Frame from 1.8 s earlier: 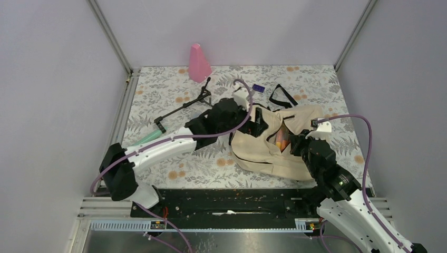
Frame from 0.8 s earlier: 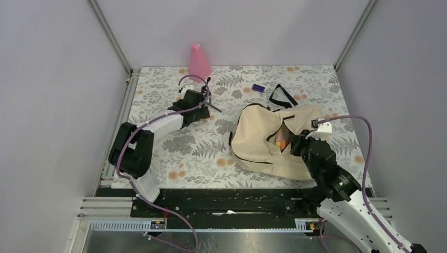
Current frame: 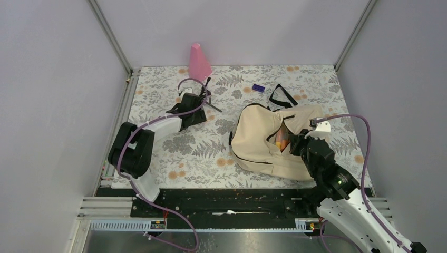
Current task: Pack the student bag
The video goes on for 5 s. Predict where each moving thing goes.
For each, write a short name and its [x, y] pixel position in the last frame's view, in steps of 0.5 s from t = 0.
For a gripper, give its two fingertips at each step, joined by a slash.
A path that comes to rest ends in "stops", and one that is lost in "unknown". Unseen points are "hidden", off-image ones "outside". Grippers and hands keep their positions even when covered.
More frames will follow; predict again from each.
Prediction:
small lilac patterned item: hidden hidden [272, 142] [280, 141] hidden [281, 133] hidden hidden hidden hidden hidden
robot's left gripper: [192, 120]/[203, 117] [208, 115]/[217, 113] [265, 137]/[272, 137] [281, 134]/[288, 134] [275, 136]/[288, 138] [271, 132]/[282, 134] [286, 138]/[291, 139] [269, 136]/[283, 142] [254, 134]/[266, 136] [263, 140]/[271, 141] [269, 141]/[269, 141]

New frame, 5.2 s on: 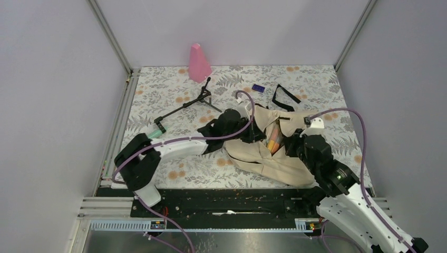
beige backpack: [272, 145] [257, 145] [242, 146] [239, 149] stops
robot's left gripper: [266, 136]/[266, 136] [240, 136]/[240, 136] [233, 130]/[233, 130] [234, 140]/[234, 140] [229, 143]/[230, 143] [222, 128]/[235, 136] [226, 130]/[243, 139] [227, 136]/[239, 141] [231, 139]/[236, 142] stops
robot's right gripper: [283, 139]/[283, 139] [247, 146]/[247, 146] [258, 136]/[258, 136] [249, 143]/[249, 143] [239, 147]/[242, 146] [253, 127]/[263, 127] [249, 121]/[259, 123] [243, 122]/[252, 127] [242, 122]/[248, 127] [243, 121]/[247, 124] [243, 118]/[246, 121]

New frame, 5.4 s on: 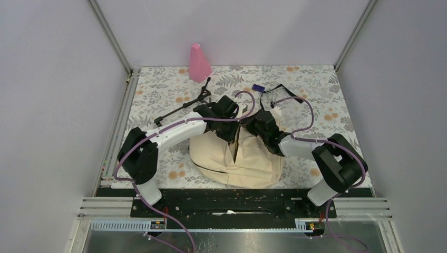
beige backpack: [237, 149] [237, 149] [236, 149] [237, 151] [238, 152] [239, 154] [239, 156] [240, 157] [238, 156] [237, 153] [235, 149]
robot's left gripper: [233, 141]/[234, 142] [227, 138]/[236, 143] [220, 116]/[232, 118] [229, 122]/[244, 122] [239, 126]/[243, 126] [242, 127]/[243, 127] [242, 126]/[243, 126] [241, 127]/[242, 127] [239, 124]/[239, 124] [237, 122]/[238, 122] [230, 117]/[230, 117]
robot's right gripper: [243, 119]/[243, 119] [243, 114]/[243, 114] [243, 121]/[243, 121] [244, 125]/[244, 125] [243, 126]/[243, 126] [241, 130]/[241, 130] [239, 132]/[239, 132] [236, 135]/[236, 135] [228, 149]/[228, 149] [227, 152]/[227, 152] [228, 160]/[228, 160]

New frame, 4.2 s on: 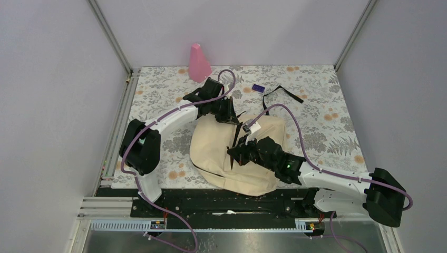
beige backpack: [237, 154] [236, 151] [235, 148] [235, 147] [235, 147] [235, 147] [235, 147] [235, 147] [235, 147] [234, 146] [231, 137]
robot's left gripper: [238, 122]/[238, 122] [234, 119]/[235, 119] [222, 112]/[232, 111] [222, 135]/[236, 138] [222, 146]/[231, 147] [227, 146]/[232, 147] [232, 149]/[232, 149] [233, 146]/[233, 146] [231, 146]/[231, 146] [228, 146]/[229, 146] [225, 131]/[225, 131]
robot's right gripper: [228, 151]/[228, 151] [226, 155]/[226, 155] [228, 163]/[228, 163] [228, 163]/[228, 163] [228, 163]/[228, 163] [229, 163]/[229, 163] [229, 163]/[229, 163] [235, 164]/[235, 164] [233, 169]/[233, 169] [229, 172]/[229, 172] [231, 179]/[243, 171]

